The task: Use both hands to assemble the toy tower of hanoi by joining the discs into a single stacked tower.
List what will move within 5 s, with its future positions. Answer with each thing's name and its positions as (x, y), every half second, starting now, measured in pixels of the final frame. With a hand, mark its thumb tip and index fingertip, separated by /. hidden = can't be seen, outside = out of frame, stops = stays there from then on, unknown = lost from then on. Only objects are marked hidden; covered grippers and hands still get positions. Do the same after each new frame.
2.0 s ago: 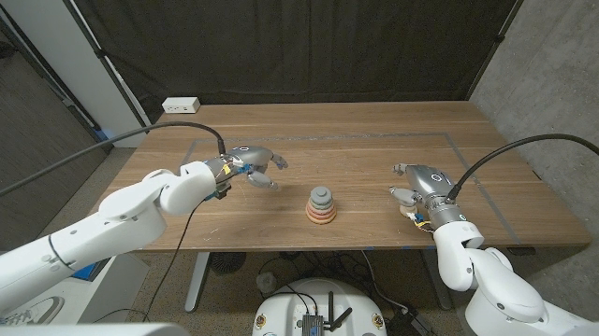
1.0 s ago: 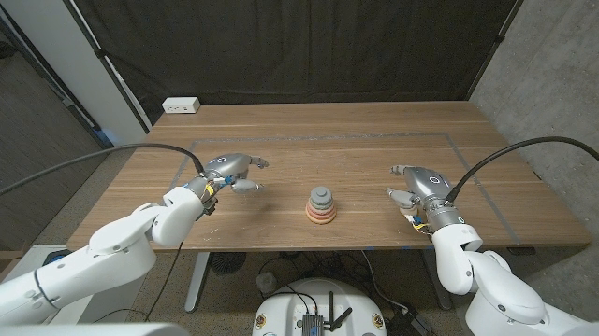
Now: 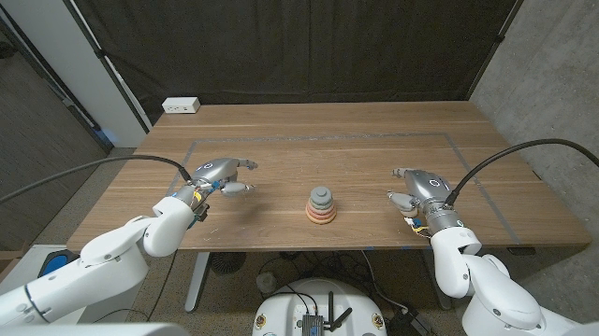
left robot hand: (254, 188)/(257, 166) (256, 187)/(259, 167) (259, 186)/(260, 167) (260, 186)/(262, 167) (262, 186)/(264, 167) (264, 185)/(266, 167) stops
right robot hand: (387, 193)/(393, 174) (394, 198)/(399, 176) (400, 203)/(405, 179) (401, 206)/(408, 184) (403, 210)/(411, 189) (404, 214)/(411, 193) (404, 215)/(410, 196) stops

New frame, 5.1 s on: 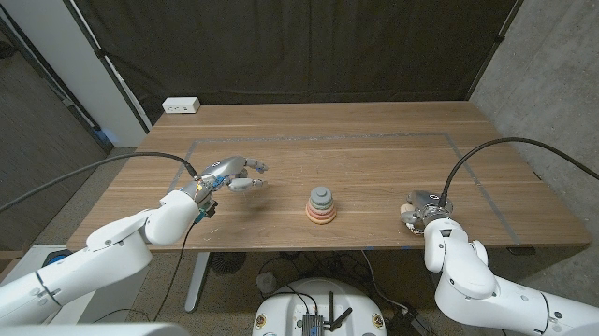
small cream disc: (409, 210) (409, 211) (408, 210) (406, 203) (401, 191) (399, 184) (384, 180) (370, 175) (355, 171) (341, 170) (328, 170)
right robot hand: (402, 217)/(407, 200) (402, 217)/(406, 201) (402, 216)/(405, 200) (400, 208)/(402, 192) (395, 199)/(396, 181) (393, 191)/(393, 174) (380, 188)/(378, 169) (367, 184)/(364, 164) (354, 180)/(346, 161) (341, 179)/(331, 161) (329, 180)/(318, 161)

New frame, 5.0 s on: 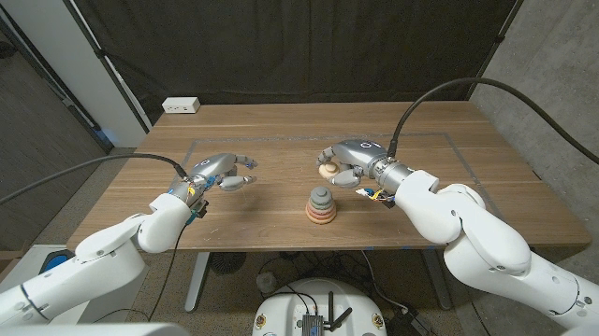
small cream disc: (328, 170) (321, 174) (318, 177) (318, 181) (319, 183) (319, 186) (319, 189) stops
right robot hand: (329, 180)/(318, 161) (322, 183)/(311, 165) (319, 186)/(308, 169) (319, 189)/(308, 172) (319, 192)/(309, 175) (319, 194)/(309, 178) (319, 196)/(310, 181) (320, 198)/(311, 182) stops

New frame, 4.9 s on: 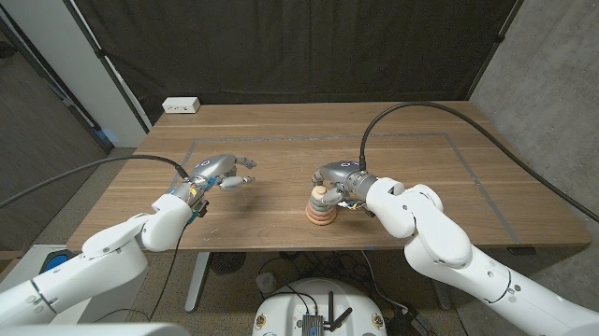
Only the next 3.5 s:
left robot hand: (255, 178)/(256, 164) (256, 178)/(256, 164) (256, 178)/(256, 164) (256, 175)/(255, 160) (263, 170)/(260, 154) (269, 166)/(265, 149) (269, 163)/(264, 146) (269, 161)/(264, 144)
right robot hand: (323, 200)/(313, 181) (325, 200)/(314, 179) (325, 199)/(315, 177) (333, 190)/(327, 169) (352, 184)/(347, 162) (369, 178)/(366, 156) (378, 177)/(377, 155) (387, 176)/(388, 155)

